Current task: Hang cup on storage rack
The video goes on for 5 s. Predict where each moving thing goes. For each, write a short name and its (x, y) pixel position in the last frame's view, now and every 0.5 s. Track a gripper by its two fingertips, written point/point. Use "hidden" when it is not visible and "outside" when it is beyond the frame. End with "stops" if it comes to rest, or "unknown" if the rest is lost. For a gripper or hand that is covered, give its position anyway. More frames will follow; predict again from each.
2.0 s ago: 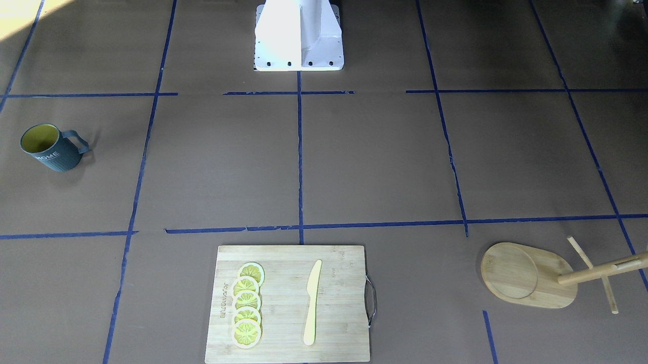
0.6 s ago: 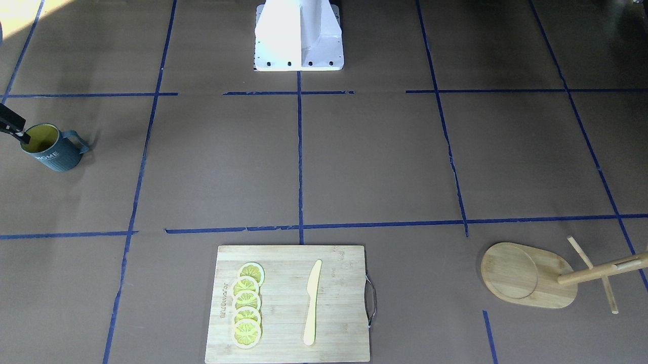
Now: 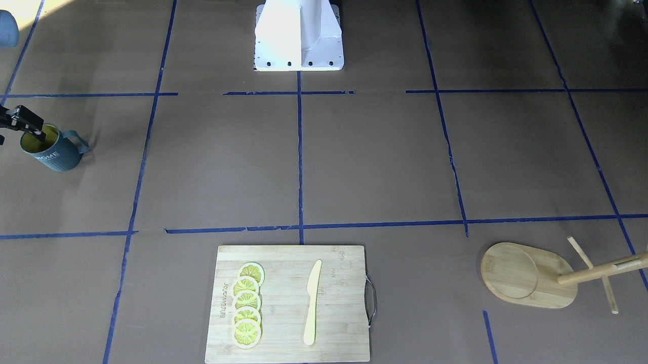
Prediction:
blue mug with yellow interior: (54, 148) (57, 148) (64, 148) (140, 150) (216, 152) (272, 152) (307, 152) stops
robot's right gripper: (53, 136)/(17, 139) (58, 139)/(31, 141) (53, 145)/(51, 145) (88, 153)/(86, 154) (185, 156)/(184, 156) (268, 147)/(266, 147) (295, 147)/(289, 147) (308, 143)/(280, 144) (269, 157)/(228, 158) (120, 191)/(73, 201) outside

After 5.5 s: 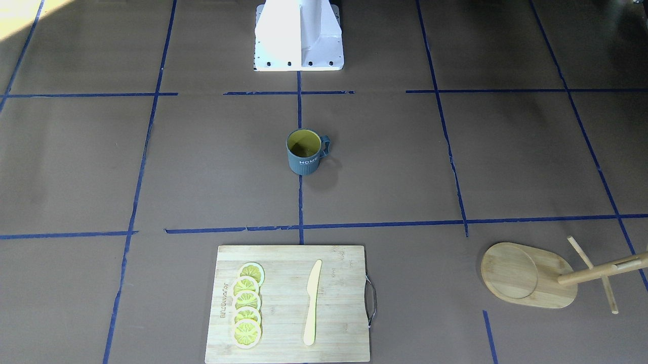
blue mug with yellow interior: (307, 152) (307, 152) (307, 152) (307, 152) (307, 152) (305, 153) (302, 154) (300, 156) (317, 165) (334, 174) (380, 193)
robot's left gripper: outside (646, 152)/(608, 134) (533, 169)/(505, 139) (420, 161)/(402, 128) (352, 151)/(337, 123) (321, 147)/(306, 121) (323, 163)/(308, 142) (317, 160)/(310, 151) (307, 148)/(302, 143) (315, 154)/(309, 150) (351, 182)/(350, 182)

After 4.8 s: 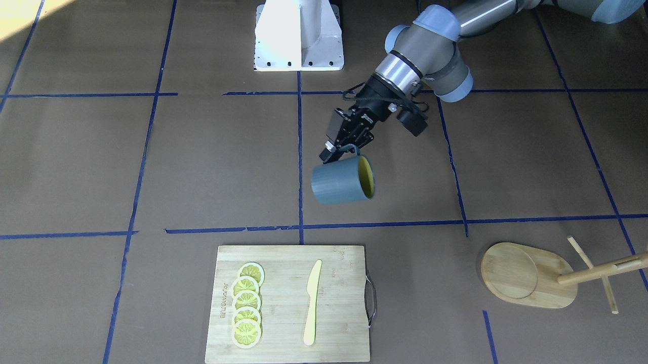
blue mug with yellow interior: (343, 179) (419, 208) (495, 236) (563, 260) (594, 265) (599, 262) (605, 269) (609, 274) stops
robot's left gripper: (328, 165)/(323, 162) (391, 198)/(394, 200) (472, 223)/(481, 225) (535, 240)/(547, 241) (565, 243)/(578, 245) (572, 242)/(585, 244) (576, 238)/(588, 239) (563, 233)/(603, 238) (558, 225)/(612, 230) (558, 179)/(604, 177) (586, 160)/(595, 144)

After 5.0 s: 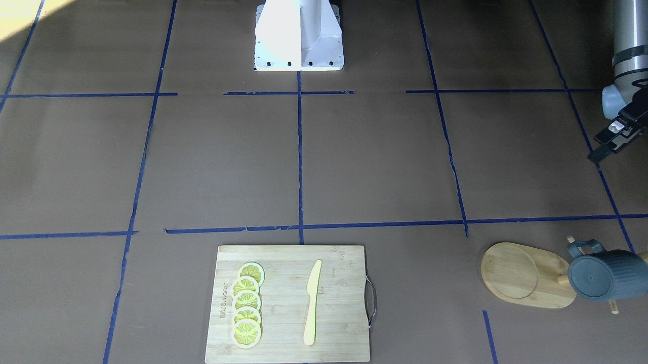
robot's left gripper: (589, 161)/(596, 144) (633, 176)/(607, 155) outside/(642, 174) outside outside outside outside stops

